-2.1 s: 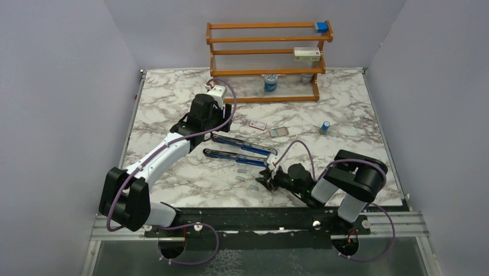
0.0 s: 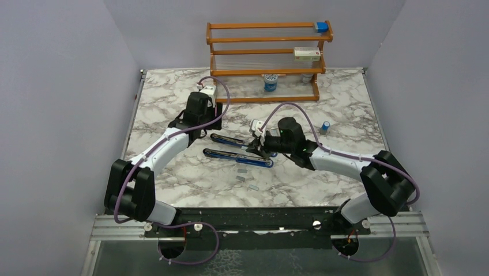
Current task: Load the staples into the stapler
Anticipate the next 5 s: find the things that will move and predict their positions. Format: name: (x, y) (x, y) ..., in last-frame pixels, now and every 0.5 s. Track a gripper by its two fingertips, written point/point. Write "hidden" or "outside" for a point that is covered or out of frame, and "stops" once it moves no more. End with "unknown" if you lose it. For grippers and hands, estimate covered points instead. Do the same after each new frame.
robot's left gripper: (207, 119)/(221, 120) (200, 111)/(214, 111) (201, 116)/(215, 116) stops
robot's right gripper: (247, 149)/(247, 147) (252, 149)/(253, 147) (252, 151)/(252, 149) (252, 154)/(252, 152) (254, 158)/(255, 156) (255, 159)/(255, 157) (255, 157)/(255, 155) stops

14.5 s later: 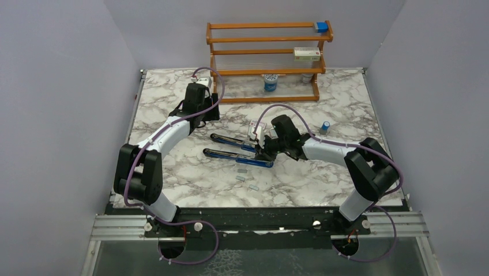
opened blue stapler: (238, 158) (238, 158) (238, 158) (237, 159) (235, 163) (233, 167) (234, 165) (236, 162) stops
robot's right gripper: (255, 158)/(255, 156) (255, 157)/(255, 155) (255, 157)/(255, 155) (255, 159)/(255, 157) (251, 167)/(251, 165) (251, 166)/(252, 165) (253, 162)/(254, 161) (252, 160)/(253, 159) (249, 159)/(250, 157) (251, 160)/(251, 158) (252, 163)/(252, 161)

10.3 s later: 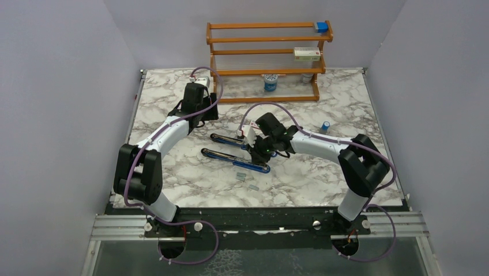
robot's left gripper: (204, 112)/(217, 112) (204, 112)/(217, 112) (204, 112)/(217, 112) (204, 112)/(217, 112) (204, 112)/(217, 112) (204, 112)/(216, 112) (206, 120)/(218, 118) stops
robot's right gripper: (252, 163)/(253, 161) (252, 163)/(253, 161) (253, 163)/(254, 161) (253, 163)/(254, 161) (252, 164)/(254, 160) (248, 157)/(249, 153) (249, 158)/(251, 155) (248, 159)/(249, 155) (249, 160)/(251, 156) (251, 159)/(253, 156) (243, 157)/(245, 153)

